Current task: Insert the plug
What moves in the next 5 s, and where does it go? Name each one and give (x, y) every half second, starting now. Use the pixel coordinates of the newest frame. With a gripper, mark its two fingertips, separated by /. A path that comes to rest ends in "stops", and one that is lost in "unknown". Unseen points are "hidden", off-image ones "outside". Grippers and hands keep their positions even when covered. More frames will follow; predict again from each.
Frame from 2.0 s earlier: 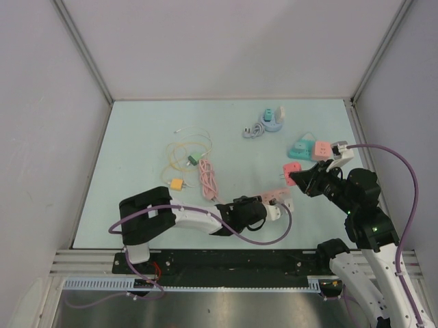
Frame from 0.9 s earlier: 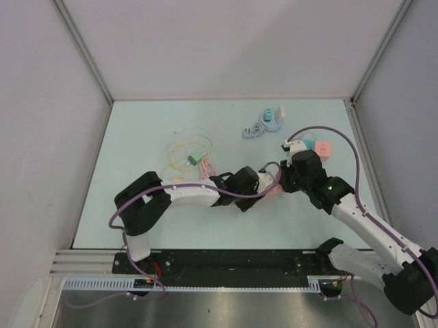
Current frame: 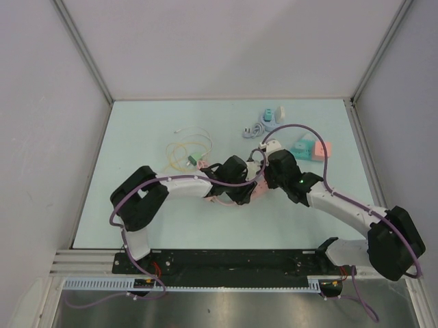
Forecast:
robot's left gripper: (241, 194)/(248, 200) (237, 192)/(244, 198) (235, 191)/(242, 199) (234, 192)/(241, 199) stops
robot's right gripper: (267, 176)/(269, 175) (265, 175)/(268, 174) (263, 175)/(266, 174) (260, 174)/(263, 172) (259, 173)/(261, 172) (260, 174)/(262, 173) (260, 175)/(262, 174) (257, 176)/(260, 175) stops

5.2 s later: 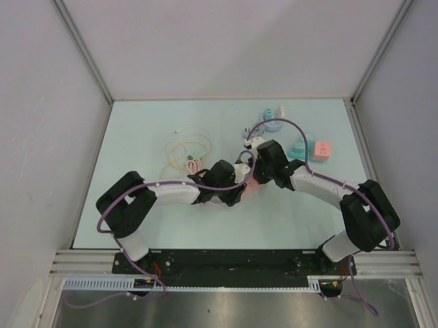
robot's left gripper: (232, 192)/(239, 199) (224, 192)/(232, 199) (221, 192)/(228, 199) (220, 193)/(227, 199) (218, 193)/(225, 199) (219, 194)/(226, 200) (222, 194)/(229, 201) (227, 186)/(240, 198) (198, 159)/(217, 166) (157, 185)/(177, 174) (161, 195)/(175, 180)
robot's right gripper: (256, 177)/(258, 175) (248, 176)/(251, 175) (244, 177)/(247, 175) (242, 177)/(245, 176) (241, 177)/(243, 175) (246, 185)/(250, 182) (251, 188)/(264, 180) (269, 175)/(287, 169) (266, 177)/(284, 171) (264, 181)/(281, 174) (264, 182)/(280, 175)

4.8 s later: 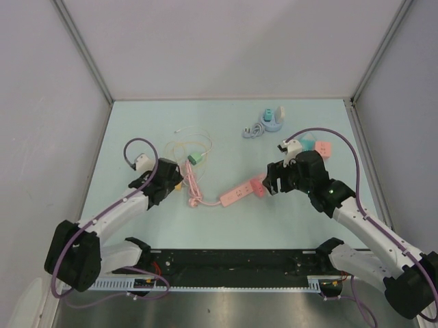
yellow charger plug: (176, 184) (178, 183) (179, 181) (176, 182) (176, 182) (176, 182) (176, 184) hidden hidden (201, 147) (216, 158)
robot's left gripper: (159, 192)/(175, 177) (166, 192)/(178, 177) (170, 181)/(174, 176) (144, 142)/(151, 136) (155, 182)/(171, 168) (165, 189)/(179, 176) (171, 187)/(179, 179) (146, 166)/(153, 159) (95, 79)/(104, 70) (176, 135)/(186, 135) (220, 167)/(228, 174)
robot's right gripper: (264, 182)/(281, 174) (263, 182)/(280, 175) (262, 182)/(278, 176) (262, 183)/(277, 176) (262, 186)/(277, 179) (261, 188)/(276, 180) (261, 188)/(276, 180) (261, 187)/(276, 179) (265, 183)/(281, 175) (256, 185)/(270, 178) (251, 179)/(264, 171)

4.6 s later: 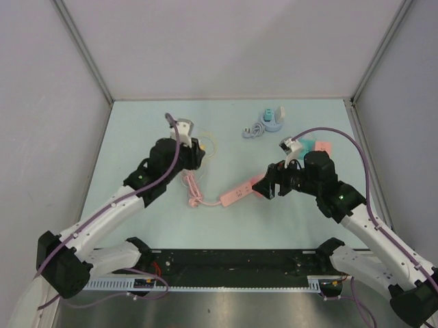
yellow charger plug: (201, 147) (221, 162) (242, 176) (245, 178) (246, 178) (246, 178) (251, 182) (256, 186) (258, 186) hidden hidden
robot's left gripper: (194, 149)/(203, 151) (226, 171)/(233, 179) (241, 176)/(246, 186) (245, 176)/(250, 186) (245, 176)/(250, 186) (243, 174)/(252, 189) (222, 181)/(237, 203) (210, 193)/(226, 211) (218, 189)/(231, 207) (225, 193)/(233, 209) (230, 193)/(234, 203)
robot's right gripper: (253, 186)/(267, 178) (248, 178)/(262, 170) (243, 176)/(256, 171) (244, 182)/(252, 179) (242, 183)/(249, 180) (244, 181)/(249, 179) (252, 181)/(258, 179) (254, 187)/(260, 185) (256, 187)/(262, 184) (259, 183)/(265, 181) (256, 184)/(262, 181)

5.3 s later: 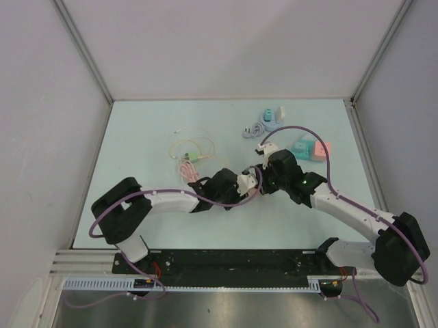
pink power strip: (248, 191) (248, 189) (248, 189) (247, 189) (245, 189) (245, 189) (244, 189) (244, 189) (241, 187) (238, 185) (236, 184)
yellow charger plug: hidden hidden hidden hidden (253, 183) (252, 182) (253, 182) (254, 182) (250, 182) (245, 180) (241, 180)
robot's left gripper: (233, 193)/(238, 201) (235, 194)/(240, 201) (233, 194)/(239, 201) (232, 194)/(238, 201) (231, 194)/(237, 201) (230, 193)/(236, 200) (230, 193)/(236, 200) (230, 193)/(236, 200) (229, 192)/(234, 198) (223, 190)/(229, 195) (220, 190)/(226, 195)
robot's right gripper: (256, 185)/(262, 182) (257, 176)/(262, 173) (251, 173)/(257, 170) (252, 180)/(257, 177) (249, 182)/(255, 179) (247, 179)/(253, 176) (251, 179)/(257, 176) (250, 181)/(255, 178) (248, 182)/(253, 179) (241, 178)/(246, 175) (238, 181)/(244, 177)

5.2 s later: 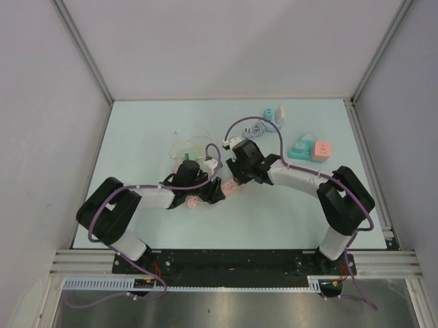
pink power strip: (235, 185) (236, 184) (236, 184) (236, 186) (235, 187) (235, 187) (237, 194) (237, 195) (240, 195) stops
yellow charger plug: (240, 180) (240, 181) (241, 182) (241, 183) (241, 184) (241, 184) (242, 192) (242, 193) (245, 194) stops
green charger plug: (191, 157) hidden hidden hidden (190, 159) (190, 159) (187, 160) (181, 174) (183, 187) hidden hidden
robot's left gripper: (217, 190)/(224, 196) (195, 163)/(214, 167) (175, 158)/(196, 158) (182, 155)/(196, 163) (188, 150)/(199, 159) (188, 153)/(198, 161) (190, 157)/(197, 162) (182, 159)/(191, 163) (194, 182)/(203, 185) (214, 187)/(222, 193) (214, 178)/(222, 186)
robot's right gripper: (237, 181)/(242, 178) (236, 181)/(241, 177) (236, 181)/(241, 177) (236, 182)/(241, 179) (236, 183)/(241, 180) (236, 184)/(241, 180) (237, 190)/(242, 186) (238, 190)/(243, 186) (236, 192)/(248, 185) (236, 180)/(248, 173) (232, 176)/(244, 172)

